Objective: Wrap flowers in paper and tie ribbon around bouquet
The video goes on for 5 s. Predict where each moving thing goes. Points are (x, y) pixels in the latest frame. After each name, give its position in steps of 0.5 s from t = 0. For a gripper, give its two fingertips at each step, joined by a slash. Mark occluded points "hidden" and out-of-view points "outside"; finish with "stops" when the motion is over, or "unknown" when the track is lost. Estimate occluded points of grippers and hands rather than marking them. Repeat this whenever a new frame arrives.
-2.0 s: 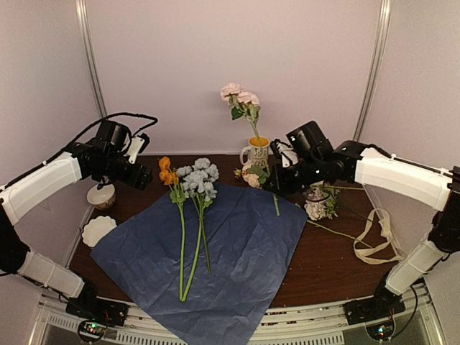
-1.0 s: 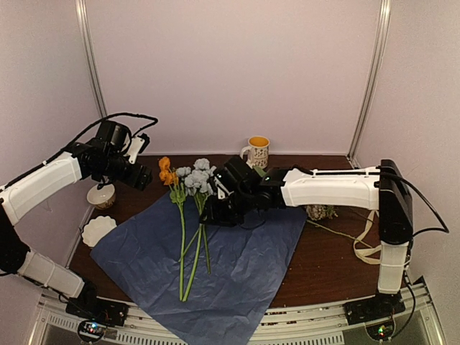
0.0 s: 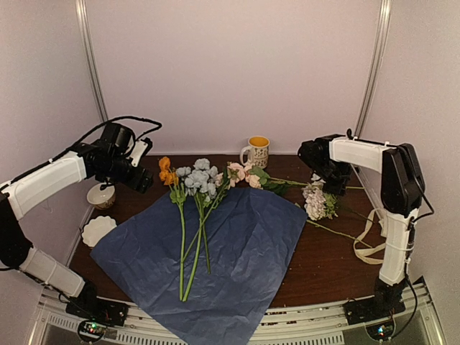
peach rose stem: (273, 181) (273, 176) (264, 135) (255, 93) (236, 141) (216, 192) (213, 197) stops
white and lilac hydrangea bunch: (323, 201) (323, 201) (323, 201) (323, 201) (323, 201) (323, 201) (323, 201) (324, 200) (324, 186) (288, 147) (251, 109)
robot's left gripper: (132, 173)/(152, 183) (132, 173)/(152, 183) (131, 172)/(152, 183) (129, 169)/(150, 180) (128, 167)/(149, 178) (127, 167)/(149, 178) (127, 167)/(149, 178) (127, 169)/(149, 180) (126, 169)/(148, 181) (127, 170)/(148, 181) (182, 157)/(196, 173)
robot's right gripper: (345, 192)/(349, 179) (348, 186)/(348, 186) (360, 164)/(360, 163) (264, 188)/(265, 188) (195, 250)/(197, 250) (216, 219)/(245, 212) (341, 200)/(361, 185) (345, 214)/(361, 205) (349, 209)/(350, 209) (365, 157)/(365, 156) (265, 134)/(265, 134)

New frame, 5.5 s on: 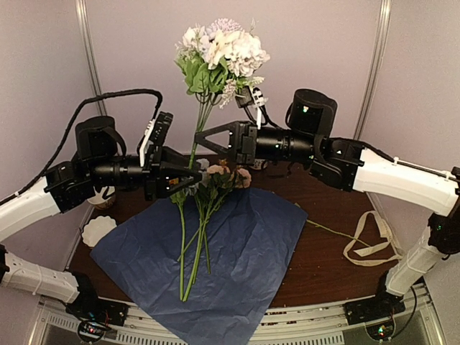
white and lilac hydrangea bunch: (217, 72) (209, 114) (201, 157) (198, 188) (197, 191) stops
white flower stem: (313, 222) (313, 222) (313, 222) (313, 222) (313, 222) (313, 222) (314, 215) (319, 165) (286, 119) (219, 191) (241, 214)
robot's left gripper: (200, 166)/(201, 175) (196, 170)/(196, 171) (193, 223)/(194, 223) (189, 233)/(204, 226) (174, 227)/(198, 228) (154, 204)/(180, 213) (156, 209)/(182, 220) (147, 203)/(173, 213) (138, 211)/(163, 219) (145, 229)/(159, 234) (153, 236)/(162, 239)
robot's right gripper: (195, 139)/(195, 139) (191, 147)/(200, 141) (239, 180)/(268, 173) (266, 182)/(297, 173) (327, 207)/(350, 194) (314, 225)/(326, 219) (320, 229)/(324, 226) (337, 187)/(338, 186) (264, 161)/(264, 161) (206, 222)/(217, 223) (246, 209)/(259, 206)

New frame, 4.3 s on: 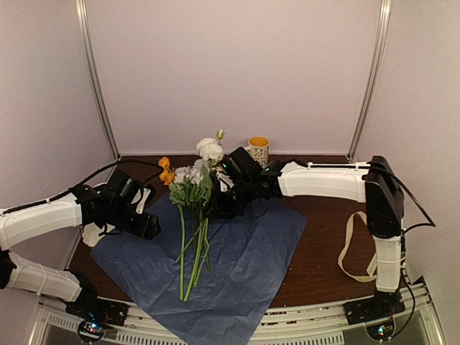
pink flower stem: (221, 200) (221, 200) (221, 200) (221, 200) (221, 200) (225, 195) stops
peach rose stem: (213, 197) (213, 197) (213, 197) (213, 197) (213, 197) (219, 191) (224, 187) stops
white and lilac hydrangea bunch: (195, 191) (194, 193) (194, 193) (194, 193) (194, 193) (202, 187) (208, 181) stops
white flower stem: (208, 180) (241, 214) (241, 214) (241, 214) (240, 214) (245, 207) (248, 202) (247, 205) (246, 207) (246, 208) (238, 202)
orange flower stem: (175, 203) (175, 204) (175, 204) (175, 204) (175, 204) (182, 198) (189, 193) stops
pale blue flowers: (199, 198) (199, 198) (199, 198) (199, 198) (199, 198) (206, 192) (212, 187) (210, 185) stops
blue wrapping paper: (206, 257) (206, 257) (206, 257) (206, 257) (204, 258) (211, 251) (217, 246) (215, 245) stops
robot's left gripper: (142, 224)/(159, 230) (153, 239)/(162, 242) (131, 206)/(153, 208) (124, 218)/(145, 216) (140, 219)/(146, 218) (149, 216)/(149, 216) (160, 199)/(160, 199) (146, 201)/(158, 202) (147, 209)/(163, 214) (149, 225)/(164, 230) (152, 224)/(167, 229)
robot's right gripper: (205, 214)/(210, 215) (223, 215)/(236, 212) (285, 198)/(298, 196) (267, 207)/(278, 208) (264, 211)/(267, 212) (274, 205)/(274, 205) (284, 187)/(286, 187) (296, 181)/(304, 180) (252, 206)/(268, 205) (238, 204)/(249, 204) (238, 193)/(239, 193)

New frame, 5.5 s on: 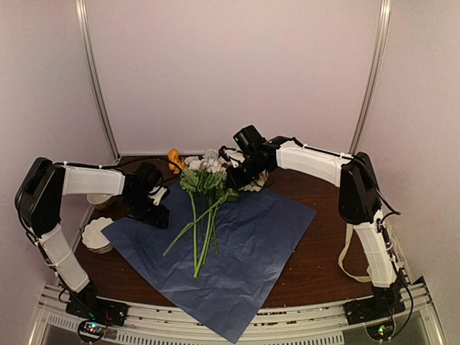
pink flower stem: (225, 191) (225, 191) (225, 191) (226, 191) (229, 191) (231, 192) (233, 192) stops
white flower stem: (230, 196) (237, 206) (235, 206) (228, 203) (228, 203) (230, 205) (231, 206) (233, 208) stops
robot's left gripper: (153, 222)/(168, 227) (153, 217)/(168, 222) (176, 219)/(184, 224) (186, 222)/(192, 230) (187, 223)/(193, 233) (190, 224)/(195, 235) (197, 228)/(202, 241) (177, 195)/(190, 212) (189, 257)/(193, 280) (213, 301)/(204, 326) (225, 309)/(213, 337)
robot's right gripper: (229, 185)/(229, 185) (239, 199)/(254, 195) (233, 202)/(247, 201) (222, 187)/(235, 188) (243, 172)/(267, 170) (319, 174)/(348, 161) (329, 180)/(360, 179) (283, 244)/(301, 240) (265, 270)/(277, 272) (264, 270)/(264, 270) (262, 265)/(263, 265)

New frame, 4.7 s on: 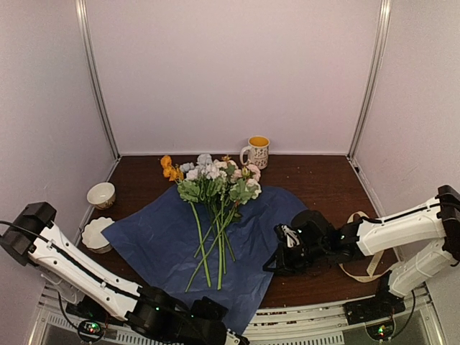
robot's left gripper: (226, 308)/(215, 333) (226, 311)/(216, 344) (238, 304)/(235, 339) (246, 310)/(244, 337) (230, 304)/(230, 305) (225, 292)/(225, 293) (222, 271)/(222, 272) (221, 266)/(221, 267) (221, 263)/(221, 264) (222, 255)/(222, 266) (189, 233)/(195, 242)
robot's right gripper: (263, 270)/(264, 270) (262, 258)/(262, 258) (263, 258)/(263, 258) (263, 256)/(264, 256) (273, 258)/(281, 260) (283, 236)/(295, 233) (259, 281)/(265, 278) (254, 264)/(263, 258) (244, 271)/(252, 263) (245, 276)/(245, 276) (247, 282)/(247, 282)

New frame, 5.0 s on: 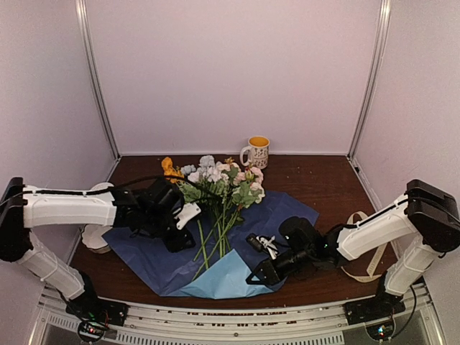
white flower stem: (238, 211) (245, 212) (253, 213) stops
robot's left gripper: (189, 238)/(194, 246) (199, 265)/(201, 268) (211, 261)/(214, 268) (188, 228)/(200, 241) (191, 249)/(203, 262) (200, 265)/(200, 265) (196, 265)/(196, 265) (193, 265)/(194, 265) (193, 265)/(193, 265) (178, 247)/(190, 253) (126, 238)/(144, 234)
robot's right gripper: (247, 283)/(247, 283) (245, 281)/(245, 281) (242, 277)/(242, 276) (244, 267)/(244, 267) (241, 262)/(241, 262) (239, 255)/(241, 255) (246, 253)/(251, 251) (253, 280)/(255, 279) (217, 274)/(218, 274) (210, 286)/(210, 286) (210, 286)/(210, 286)

